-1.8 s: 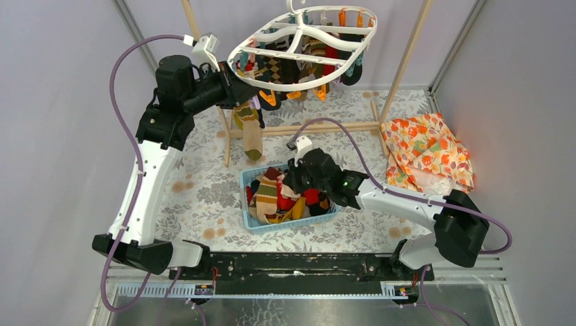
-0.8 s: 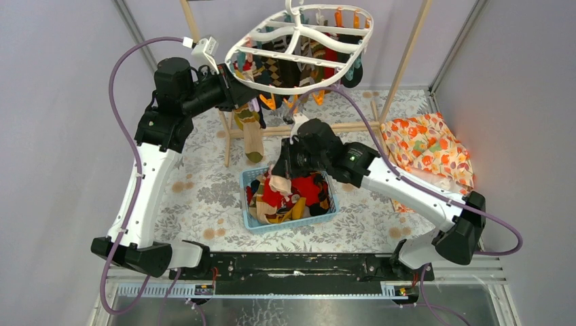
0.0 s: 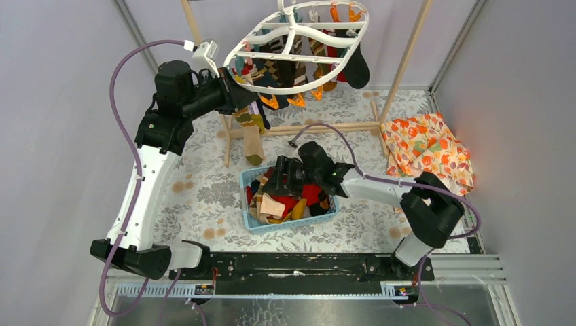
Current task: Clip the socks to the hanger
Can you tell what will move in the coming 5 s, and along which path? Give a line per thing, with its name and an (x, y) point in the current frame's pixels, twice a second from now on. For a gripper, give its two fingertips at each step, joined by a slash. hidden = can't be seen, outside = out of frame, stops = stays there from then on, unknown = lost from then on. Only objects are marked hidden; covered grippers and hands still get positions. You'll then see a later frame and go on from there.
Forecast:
robot's right gripper: (263, 190)/(275, 193) (281, 204)/(290, 189) (288, 212)/(289, 194) (283, 215)/(280, 201) (272, 205)/(272, 205) (277, 196)/(277, 196) (274, 198)/(280, 194) (280, 198)/(289, 192) (271, 216)/(280, 195) (277, 214)/(281, 193) (273, 204)/(274, 203)

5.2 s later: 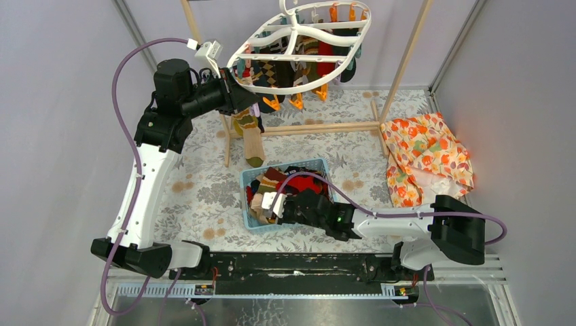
red sock with beige cuff: (278, 202) (275, 199) (275, 198) (275, 197) (275, 197) (275, 197) (276, 194) (278, 185) (279, 165) (277, 160) (276, 156)
robot's right gripper: (271, 205)/(271, 205) (277, 183)/(278, 182) (270, 188)/(279, 182) (269, 184)/(276, 182) (268, 180)/(272, 181) (265, 176)/(269, 176) (260, 184)/(260, 184) (262, 173)/(262, 173) (269, 137)/(269, 137) (263, 132)/(263, 132) (263, 129)/(263, 129)

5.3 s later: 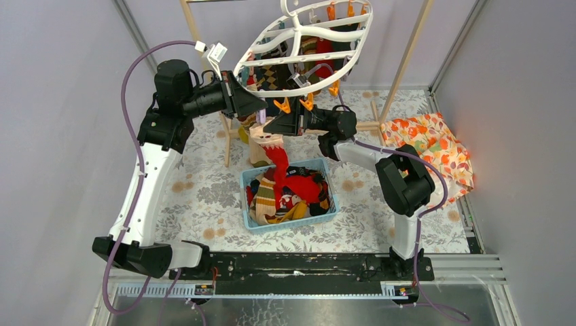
red sock with beige cuff: (275, 154) (275, 151) (276, 148) (275, 146) (275, 144) (272, 141) (265, 132) (259, 127) stops
robot's left gripper: (266, 103)/(267, 103) (267, 103)/(268, 103) (268, 103)/(269, 103) (267, 103)/(270, 103) (261, 106)/(270, 110) (265, 121)/(265, 121) (258, 111)/(258, 111) stops
robot's right gripper: (263, 129)/(263, 129) (264, 122)/(264, 122) (266, 117)/(266, 117) (266, 115)/(266, 115) (267, 113)/(267, 113) (268, 112)/(266, 112) (284, 112)/(274, 117) (286, 122)/(291, 126) (314, 139)/(329, 131) (284, 120)/(292, 110) (290, 108)/(291, 98)

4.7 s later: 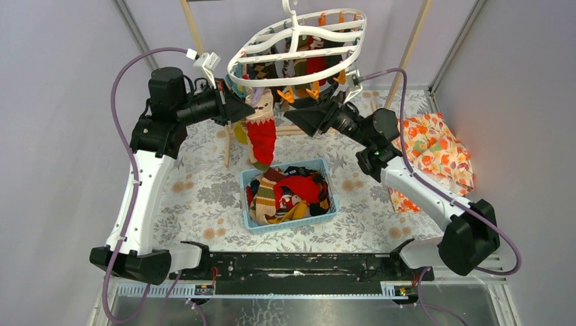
red sock with beige cuff: (261, 129) (262, 129) (261, 129) (264, 127) (268, 123) (254, 127) stops
robot's left gripper: (254, 109)/(254, 109) (254, 109)/(254, 109) (254, 108)/(254, 108) (249, 107)/(256, 108) (241, 103)/(255, 107) (253, 99)/(263, 100) (257, 93)/(265, 93) (262, 91)/(263, 91) stops
robot's right gripper: (285, 112)/(290, 101) (289, 107)/(289, 99) (286, 103)/(286, 99) (277, 102)/(278, 100) (272, 106)/(275, 105) (262, 103)/(266, 102) (258, 104)/(262, 102) (251, 108)/(270, 101) (276, 151)/(296, 146) (282, 193)/(297, 182) (288, 181)/(288, 181)

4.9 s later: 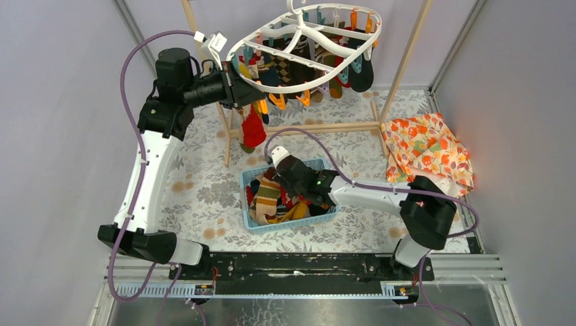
red sock with white face: (294, 193) (291, 191) (289, 194) (287, 194) (286, 194) (286, 194) (286, 194) (286, 194) (283, 191) (278, 185) (270, 158)
robot's right gripper: (288, 183)/(288, 183) (288, 177)/(288, 177) (283, 190)/(284, 190) (286, 184)/(302, 178) (272, 191)/(275, 173) (269, 195)/(266, 180) (271, 198)/(267, 185) (272, 196)/(272, 196) (273, 189)/(273, 189) (276, 165)/(276, 165) (275, 133)/(275, 133)

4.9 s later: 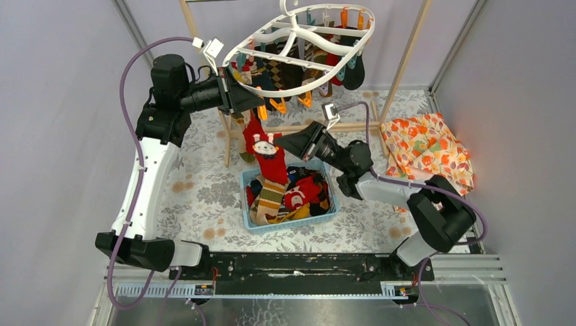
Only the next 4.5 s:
red sock with white face: (270, 159) (270, 154) (269, 150) (270, 147) (271, 144) (272, 141) (264, 142) (259, 142) (256, 142) (254, 137)
robot's left gripper: (263, 100)/(264, 100) (264, 101)/(265, 101) (265, 101)/(266, 102) (265, 103)/(266, 103) (266, 103)/(267, 103) (266, 103)/(266, 103) (258, 101)/(267, 104) (251, 107)/(263, 113) (252, 114)/(256, 116) (248, 111)/(248, 111)
robot's right gripper: (274, 138)/(274, 138) (274, 125)/(274, 125) (273, 125)/(273, 125) (273, 123)/(273, 123) (274, 118)/(274, 118) (274, 114)/(274, 114) (263, 118)/(263, 118) (263, 118)/(263, 117) (264, 119)/(264, 117) (269, 125)/(271, 118)

